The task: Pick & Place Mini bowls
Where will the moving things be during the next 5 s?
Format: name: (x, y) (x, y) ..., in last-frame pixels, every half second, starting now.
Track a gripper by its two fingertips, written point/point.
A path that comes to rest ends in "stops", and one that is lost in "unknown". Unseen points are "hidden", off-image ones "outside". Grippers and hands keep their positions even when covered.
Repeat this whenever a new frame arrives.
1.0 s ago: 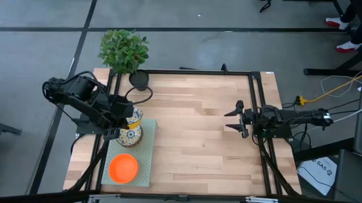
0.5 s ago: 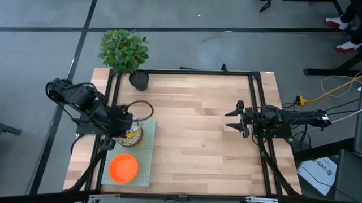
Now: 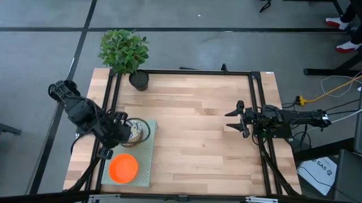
robot's left gripper: (125, 141)/(125, 141) (122, 140)/(122, 140) (122, 138)/(122, 138) (121, 140)/(121, 140) (124, 142)/(124, 142) (122, 141)/(121, 143) (123, 137)/(120, 143) (118, 116)/(115, 123) (123, 108)/(120, 113) (126, 116)/(124, 121) (129, 120)/(126, 125)

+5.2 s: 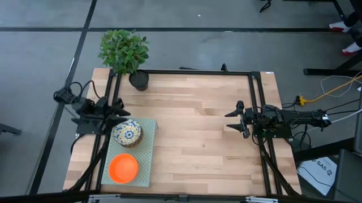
robot's left gripper: (131, 116)/(128, 121) (140, 109)/(138, 113) (143, 94)/(142, 98) (140, 91)/(141, 95) (140, 92)/(141, 96) stops

